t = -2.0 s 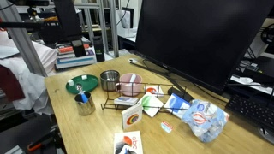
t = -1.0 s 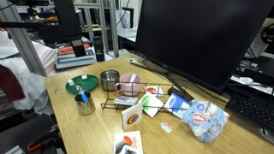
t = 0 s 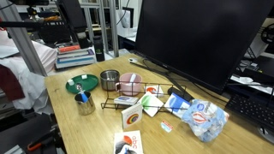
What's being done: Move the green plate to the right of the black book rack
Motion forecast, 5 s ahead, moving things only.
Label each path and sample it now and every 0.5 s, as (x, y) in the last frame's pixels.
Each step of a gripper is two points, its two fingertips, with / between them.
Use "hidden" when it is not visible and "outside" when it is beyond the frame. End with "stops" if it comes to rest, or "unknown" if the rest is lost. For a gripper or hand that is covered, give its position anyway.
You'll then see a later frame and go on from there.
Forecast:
black robot gripper: (85, 48)/(80, 44) (90, 46)/(80, 40) (91, 46)/(79, 39) (92, 46)/(77, 42) (92, 50)/(75, 45) (92, 58)/(76, 54) (92, 75)/(77, 70) (92, 84)/(78, 79) (92, 89)/(78, 84) (94, 93)/(81, 88) (94, 94)/(84, 89)

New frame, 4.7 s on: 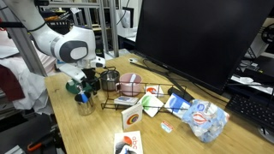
green plate: (82, 84) (82, 84) (81, 85) (80, 85) (77, 85) (74, 85) (74, 84) (73, 83) (72, 79) (74, 73) (82, 65)
white marshmallow: (71, 83) (71, 83) (70, 83) (70, 84) (66, 85) (63, 85) (62, 85) (61, 85) (61, 80) (62, 74) (70, 64)
white marshmallow: hidden hidden hidden hidden hidden (76, 78) (74, 78) (73, 77) (72, 73) (71, 68) hidden
black robot gripper: (95, 94)/(82, 89) (93, 94)/(86, 89) (92, 92)/(87, 89) (90, 91)/(87, 88) (87, 89)/(85, 87) (86, 88)/(83, 85) (85, 86)/(83, 84) (84, 84)/(82, 82) (84, 80)/(82, 78) (85, 75)/(83, 73) (91, 67)/(89, 65)

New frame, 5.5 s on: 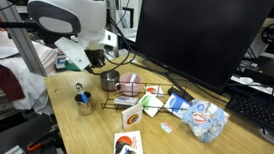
green plate: (81, 62) (81, 62) (88, 69) (97, 77) (105, 83) (110, 86) (119, 88) (129, 91) (135, 102) (142, 112) (150, 124)
white marshmallow: (70, 60) (69, 60) hidden hidden hidden hidden hidden hidden (131, 86) (140, 94) (150, 102)
white marshmallow: hidden hidden hidden hidden hidden hidden hidden (138, 82) (148, 91) (157, 101) (167, 112)
black robot gripper: (90, 65)/(88, 63) (89, 65)/(87, 63) (94, 74)/(92, 71) (99, 83)/(98, 80) (104, 91)/(104, 88) (107, 94)/(107, 91) (114, 94)/(114, 91) (122, 96)/(122, 92) (127, 104)/(127, 100) (133, 111)/(134, 107) (138, 124)/(139, 120)

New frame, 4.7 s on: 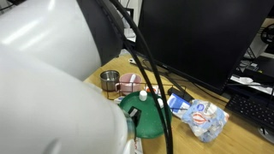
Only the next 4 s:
green plate: (145, 115) (153, 128) (148, 134) (146, 134) (160, 141) (165, 143) (169, 144) stops
white marshmallow: (143, 95) (153, 106) (150, 112) (149, 113) (162, 123) (167, 125) (170, 126) stops
white marshmallow: (160, 103) (171, 117) (166, 124) (164, 126) (176, 136) (181, 137) (184, 137) stops
black robot gripper: (135, 114)/(136, 110) (140, 129)/(141, 125) (136, 134)/(136, 130) (136, 134)/(137, 130) (151, 143)/(152, 139) (158, 140)/(160, 130) (164, 134)/(167, 117) (145, 106)/(143, 90) (128, 83)/(122, 68)

